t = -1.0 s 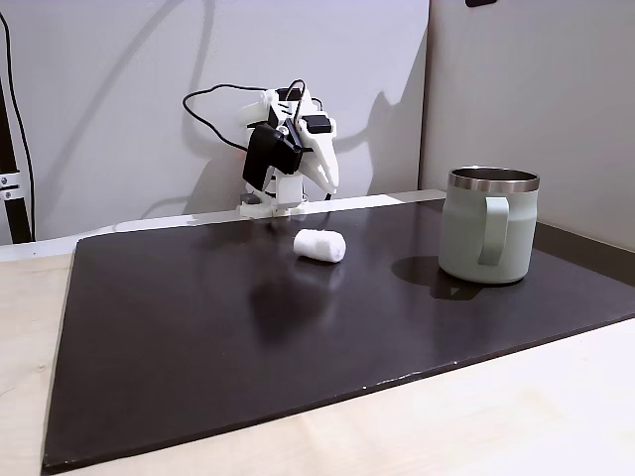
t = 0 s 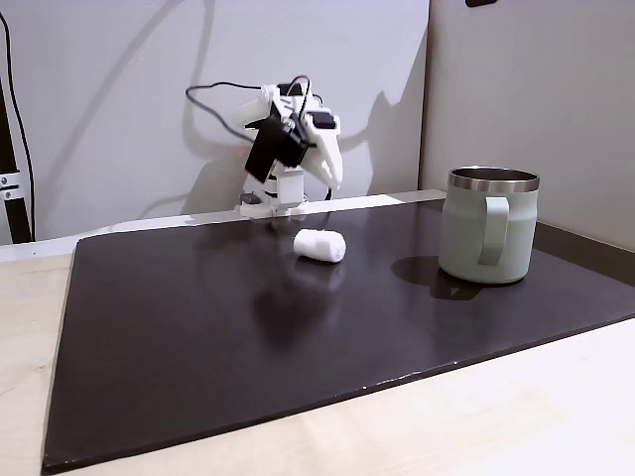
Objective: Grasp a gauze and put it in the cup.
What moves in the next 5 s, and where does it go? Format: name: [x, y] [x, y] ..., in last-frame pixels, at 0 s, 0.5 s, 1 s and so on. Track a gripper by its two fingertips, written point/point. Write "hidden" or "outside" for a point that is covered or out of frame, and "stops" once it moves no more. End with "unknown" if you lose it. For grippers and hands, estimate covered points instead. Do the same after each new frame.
white gauze roll: [319, 245] [319, 245] [319, 245] [319, 245] [319, 245] [319, 245] [319, 245] [318, 247] [315, 235] [320, 180] [348, 131]
white robot gripper: [334, 189]/[339, 183] [326, 149]/[339, 141] [310, 146]/[340, 136] [292, 174]/[336, 166] [291, 201]/[339, 195] [292, 226]/[343, 222] [300, 243]/[347, 237] [302, 250]/[338, 246] [304, 238]/[327, 237] [308, 186]/[331, 184] [338, 144]/[362, 142]

